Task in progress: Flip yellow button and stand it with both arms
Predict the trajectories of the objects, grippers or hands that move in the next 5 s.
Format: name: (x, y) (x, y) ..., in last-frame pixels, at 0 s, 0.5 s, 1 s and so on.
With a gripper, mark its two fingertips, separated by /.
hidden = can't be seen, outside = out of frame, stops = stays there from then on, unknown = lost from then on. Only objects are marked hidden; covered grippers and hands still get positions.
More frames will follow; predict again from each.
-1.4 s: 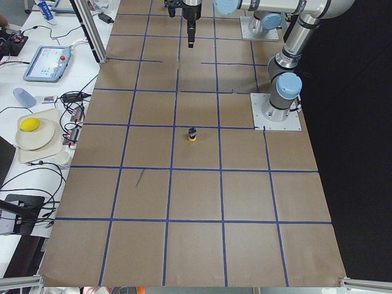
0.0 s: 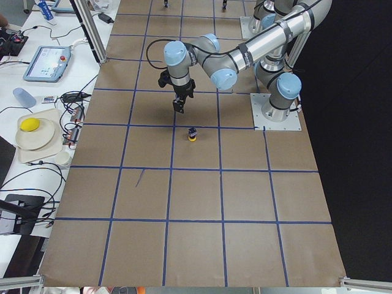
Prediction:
yellow push button with black body: (192, 134) (192, 134) (192, 134) (192, 130) (192, 124) (192, 117) hidden hidden (196, 12) (194, 6) hidden
robot's left gripper: (183, 113)/(191, 99) (184, 132)/(196, 120) (187, 136)/(201, 127) (187, 138)/(200, 131) (188, 136)/(196, 132) (188, 123)/(195, 119) (194, 86)/(198, 79) (200, 46)/(203, 39) (194, 21)/(196, 13) (192, 13)/(194, 6) (191, 10)/(192, 2)

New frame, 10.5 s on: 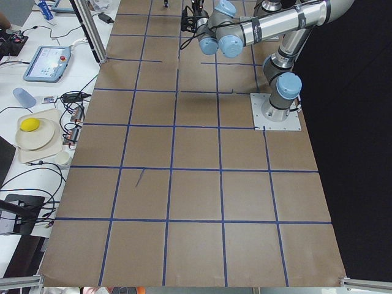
robot's left gripper: (193, 7)/outside (194, 12)/outside (197, 18)/outside (196, 33)/(197, 14) (194, 53)/(195, 35) (191, 65)/(192, 48) (187, 52)/(189, 38) (185, 48)/(186, 35) (179, 48)/(181, 36) stops

